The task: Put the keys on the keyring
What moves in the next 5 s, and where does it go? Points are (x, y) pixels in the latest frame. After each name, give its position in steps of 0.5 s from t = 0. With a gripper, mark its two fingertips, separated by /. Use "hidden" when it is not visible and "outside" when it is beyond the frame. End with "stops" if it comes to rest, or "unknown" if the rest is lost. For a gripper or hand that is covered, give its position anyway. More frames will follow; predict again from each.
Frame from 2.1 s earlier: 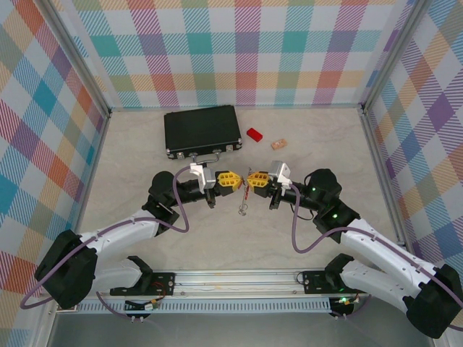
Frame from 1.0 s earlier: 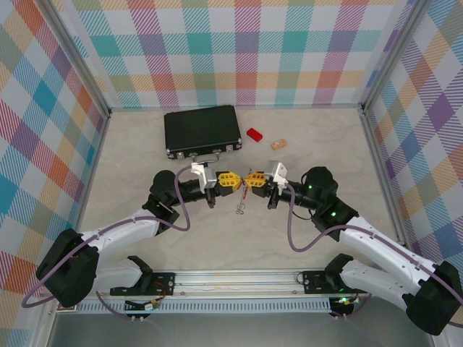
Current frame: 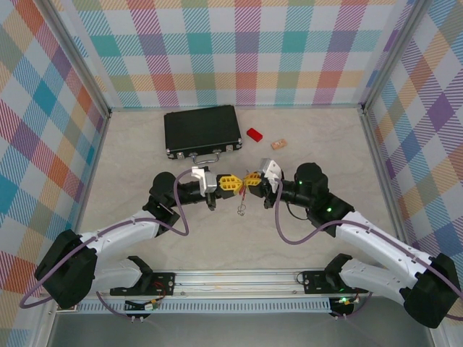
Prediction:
large metal keyring with red grip: (244, 193) (247, 191) (247, 191) (243, 191) (242, 197) (243, 205) stops
key with red tag: (242, 187) (239, 183) (237, 179) (230, 178) (222, 178) stops
robot's left gripper: (243, 183)/(243, 183) (240, 180)/(240, 180) (237, 175)/(237, 175) (227, 174)/(227, 174) (221, 173)/(221, 173) stops
robot's right gripper: (244, 180)/(244, 180) (248, 177)/(248, 177) (251, 175)/(251, 175) (247, 173)/(247, 173) (247, 185)/(247, 185) (258, 204)/(258, 204) (257, 208)/(257, 208) (256, 208)/(257, 208) (253, 204)/(259, 199) (257, 213)/(266, 213) (257, 209)/(263, 210)

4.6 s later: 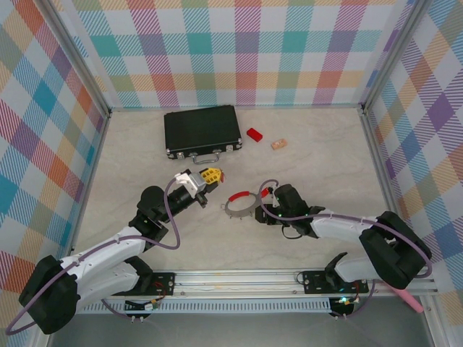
large metal keyring with red grip: (242, 205) (242, 205) (242, 205) (242, 205) (242, 205) (242, 205) (242, 205) (243, 205) (249, 202) (257, 196) (255, 192)
robot's right gripper: (257, 213)/(264, 213) (257, 208)/(263, 210) (257, 209)/(260, 211) (255, 211)/(259, 212) (256, 213)/(259, 215) (257, 212)/(257, 212) (258, 211)/(260, 211) (258, 209)/(259, 210) (259, 206)/(259, 206) (259, 186)/(259, 186) (252, 180)/(252, 180)

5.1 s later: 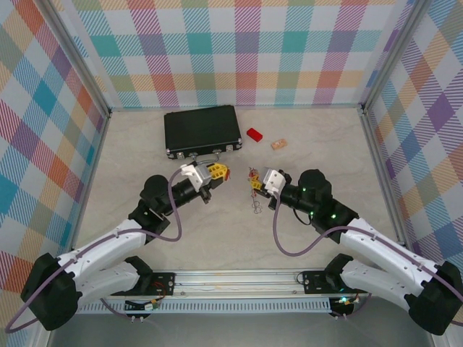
large metal keyring with red grip: (255, 191) (247, 198) (240, 205) (236, 205) stops
key with red tag: (228, 173) (226, 184) (226, 198) (227, 202) stops
robot's left gripper: (227, 168)/(227, 168) (226, 175)/(226, 175) (225, 194)/(225, 194) (226, 199)/(226, 199) (226, 200)/(226, 200) stops
robot's right gripper: (251, 181)/(251, 181) (247, 192)/(247, 192) (243, 195)/(243, 195) (237, 200)/(237, 200) (232, 203)/(232, 203) stops

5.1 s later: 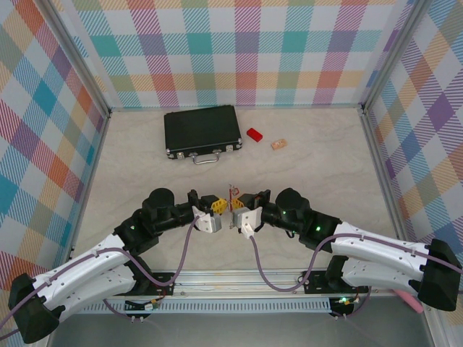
large metal keyring with red grip: (233, 207) (233, 207) (232, 209) (230, 211) (231, 212) (230, 212) (230, 211) (225, 213) (229, 203) (237, 185) (239, 184)
key with red tag: (227, 205) (228, 206) (227, 206) (226, 206) (225, 203) (225, 201) (225, 201) (228, 205) (238, 192) (250, 168) (253, 163)
robot's left gripper: (226, 202)/(226, 203) (228, 204)/(228, 204) (228, 205)/(228, 205) (227, 201)/(227, 207) (225, 199)/(226, 205) (224, 194)/(225, 201) (228, 194)/(228, 201) (227, 185)/(229, 196) (226, 150)/(233, 167) (210, 139)/(222, 154) (227, 154)/(232, 165)
robot's right gripper: (233, 202)/(233, 201) (233, 202)/(233, 202) (233, 203)/(233, 203) (231, 207)/(231, 207) (231, 207)/(231, 207) (231, 208)/(231, 208) (230, 206)/(230, 206) (226, 205)/(226, 205) (228, 194)/(228, 194) (243, 169)/(243, 169) (244, 169)/(244, 169)

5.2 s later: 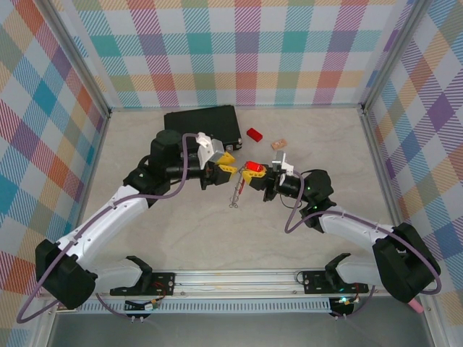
large metal keyring with red grip: (239, 187) (239, 187) (240, 185) (241, 184) (241, 184) (239, 185) (235, 187) (231, 193) (231, 197) stops
key with red tag: (252, 166) (252, 166) (247, 164) (242, 162) (241, 161) (246, 171) (240, 175) (238, 181) (239, 187) stops
robot's left gripper: (234, 161)/(236, 169) (236, 165)/(237, 172) (238, 168)/(239, 171) (239, 170)/(239, 170) (238, 168)/(238, 168) (236, 172)/(236, 172) (232, 176)/(232, 176) (230, 188)/(230, 188) stops
robot's right gripper: (244, 171)/(244, 171) (243, 171)/(243, 171) (243, 171)/(243, 171) (242, 171)/(243, 170) (253, 174)/(255, 169) (257, 177)/(263, 169) (258, 175)/(265, 168) (255, 164)/(263, 158) (244, 173)/(248, 169) (233, 185)/(235, 182) (233, 186)/(233, 185)

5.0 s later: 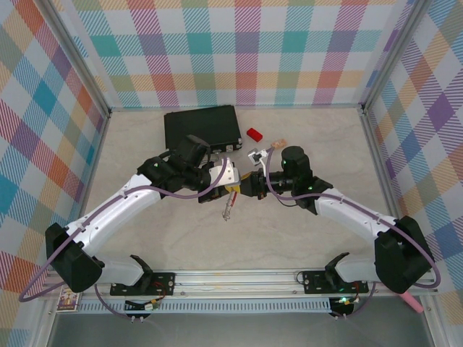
large metal keyring with red grip: (231, 199) (231, 198) (227, 199) (227, 199) (232, 194) (231, 200) (231, 200) (230, 199) (233, 194) (238, 185) (242, 177)
key with red tag: (237, 189) (238, 188) (237, 189) (234, 188) (239, 182) (239, 187) (238, 187) (239, 188) (237, 184) (240, 178) (244, 171)
robot's left gripper: (230, 189)/(230, 189) (230, 189)/(230, 189) (229, 185)/(229, 185) (230, 181)/(230, 181) (230, 184)/(230, 184) (230, 184)/(230, 184) (231, 185)/(231, 185) (231, 185)/(231, 185) (231, 186)/(231, 186) (232, 177)/(232, 177) (230, 173)/(230, 173)
robot's right gripper: (233, 186)/(233, 185) (235, 184)/(235, 184) (238, 184)/(238, 184) (241, 188)/(241, 188) (243, 181)/(244, 179) (237, 183)/(239, 181) (237, 182)/(238, 181) (235, 182)/(236, 181) (237, 179)/(237, 179) (240, 169)/(240, 169) (240, 165)/(240, 165)

